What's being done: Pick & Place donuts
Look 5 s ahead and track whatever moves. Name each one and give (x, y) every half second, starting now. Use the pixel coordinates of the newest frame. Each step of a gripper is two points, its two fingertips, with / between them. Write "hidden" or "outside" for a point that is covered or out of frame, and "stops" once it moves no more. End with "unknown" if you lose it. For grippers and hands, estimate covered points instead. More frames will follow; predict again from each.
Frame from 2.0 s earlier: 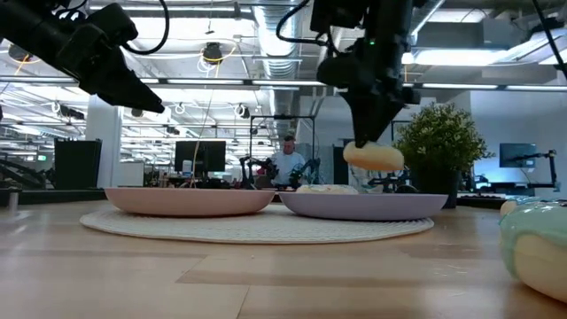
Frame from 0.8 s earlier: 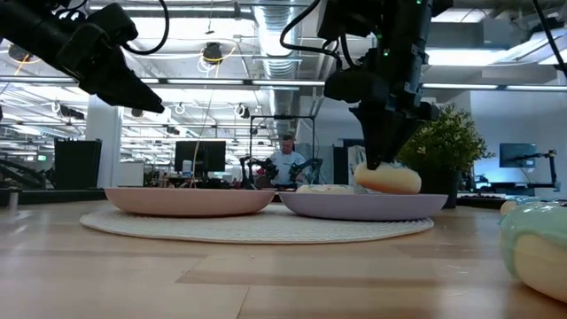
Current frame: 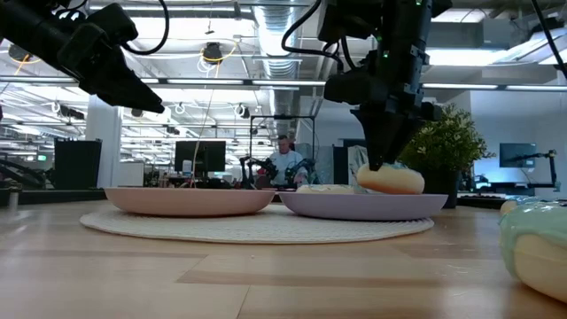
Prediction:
donut with blue drizzle: (390, 179) (388, 179) (385, 197) stops
robot's left gripper: (165, 109)/(162, 102) (165, 109)/(162, 102) (165, 109)/(162, 102) (165, 108)/(162, 100) (165, 108)/(162, 100) (165, 108)/(162, 99) (170, 97)/(170, 87) (180, 115)/(195, 114) (166, 180)/(183, 180) (168, 196)/(184, 198) (176, 196)/(182, 197)
robot's right gripper: (377, 169)/(384, 169) (376, 169)/(383, 169) (372, 191)/(378, 190) (371, 191)/(379, 190) (367, 173)/(385, 173) (446, 127)/(454, 132) (467, 132)/(470, 142) (455, 148)/(459, 156) (450, 145)/(454, 152) stops

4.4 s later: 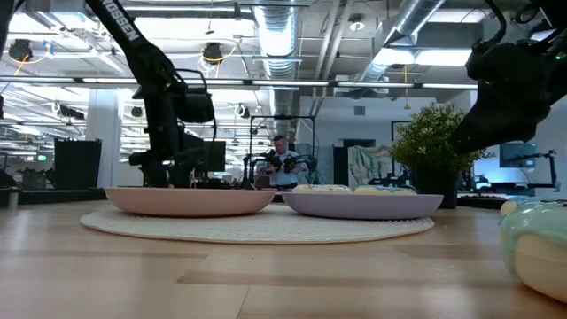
chocolate sprinkle donut: hidden hidden hidden (318, 99) (364, 155) (366, 167) (366, 167) (371, 177) (375, 183) stops
robot's left gripper: (166, 198)/(182, 199) (174, 196)/(182, 197) (220, 165)/(221, 164) (315, 107)/(316, 106) (359, 158)/(360, 157) (362, 167)/(364, 167) (358, 167)/(365, 167) (357, 166)/(365, 167) (355, 160)/(364, 160) (319, 105)/(323, 104) (217, 102)/(219, 98)

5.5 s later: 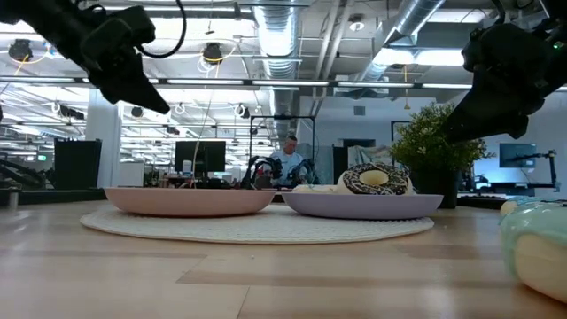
robot's left gripper: (170, 110)/(170, 110) (159, 125)/(159, 125) stops
robot's right gripper: (442, 132)/(445, 141) (404, 117)/(409, 125) (370, 134)/(378, 135) (379, 171)/(381, 172) (387, 190)/(387, 189) (379, 190)/(380, 189) (378, 188)/(378, 187) (378, 188)/(378, 188) (378, 188)/(378, 188) (378, 188)/(378, 188) (376, 180)/(376, 180)

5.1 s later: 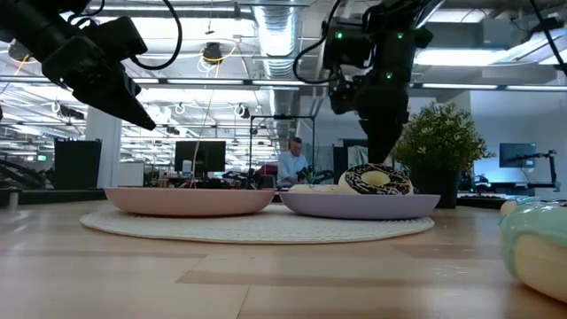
robot's left gripper: (156, 126)/(156, 126) (156, 126)/(156, 126) (156, 126)/(156, 126) (156, 126)/(156, 126) (155, 126)/(155, 126) (155, 126)/(155, 126) (156, 125)/(156, 125) (169, 111)/(169, 110) (227, 111)/(239, 97) (291, 144)/(313, 140) (287, 190)/(313, 190)
robot's right gripper: (373, 172)/(373, 172) (325, 145)/(325, 145) (274, 125)/(291, 134) (275, 171)/(301, 175) (275, 184)/(299, 190) (284, 185)/(299, 190) (295, 130)/(302, 134) (380, 98)/(380, 98) (443, 145)/(443, 145) (439, 148)/(439, 148) (452, 142)/(452, 142)

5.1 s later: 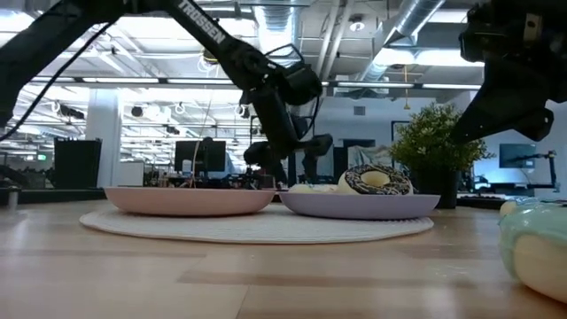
small pale pink donut: hidden hidden hidden hidden hidden hidden hidden hidden (277, 176) (222, 166) (174, 181)
robot's left gripper: (289, 184)/(315, 184) (281, 192)/(307, 191) (268, 204)/(291, 207) (276, 202)/(296, 206) (283, 201)/(298, 207) (289, 205)/(298, 206) (290, 205)/(297, 206) (288, 204)/(295, 205) (278, 178)/(286, 178) (205, 163)/(212, 162) (164, 183)/(168, 183)
robot's right gripper: (452, 142)/(452, 142) (448, 142)/(448, 142) (438, 144)/(438, 144) (438, 144)/(438, 144) (438, 144)/(438, 144) (438, 144)/(438, 144) (438, 144)/(438, 144) (438, 144)/(438, 144) (439, 145)/(439, 145) (444, 141)/(444, 142) (431, 141)/(431, 141)

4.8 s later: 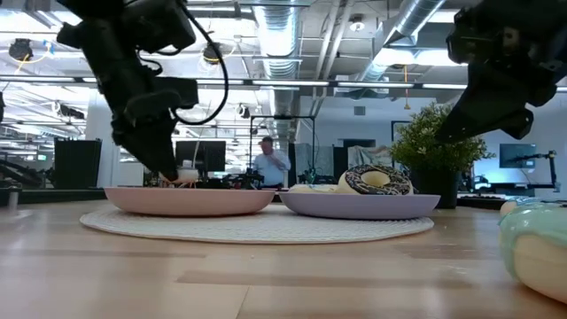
small pale pink donut: (179, 176) (166, 188) hidden hidden hidden hidden hidden hidden hidden hidden hidden
blue frosted donut: hidden hidden hidden hidden hidden hidden hidden hidden hidden (0, 152) (122, 60)
robot's left gripper: (171, 182)/(176, 181) (157, 190)/(161, 192) (155, 190)/(161, 193) (181, 153)/(188, 150) (66, 141)/(64, 134) outside outside outside outside outside (138, 89)/(136, 79)
robot's right gripper: (438, 142)/(438, 142) (427, 141)/(427, 141) (427, 141)/(427, 141) (427, 141)/(427, 141) (426, 139)/(426, 139) (420, 140)/(420, 140) (420, 140)/(420, 140) (420, 140)/(420, 140) (419, 138)/(419, 138) (416, 135)/(416, 135) (450, 125)/(450, 125)

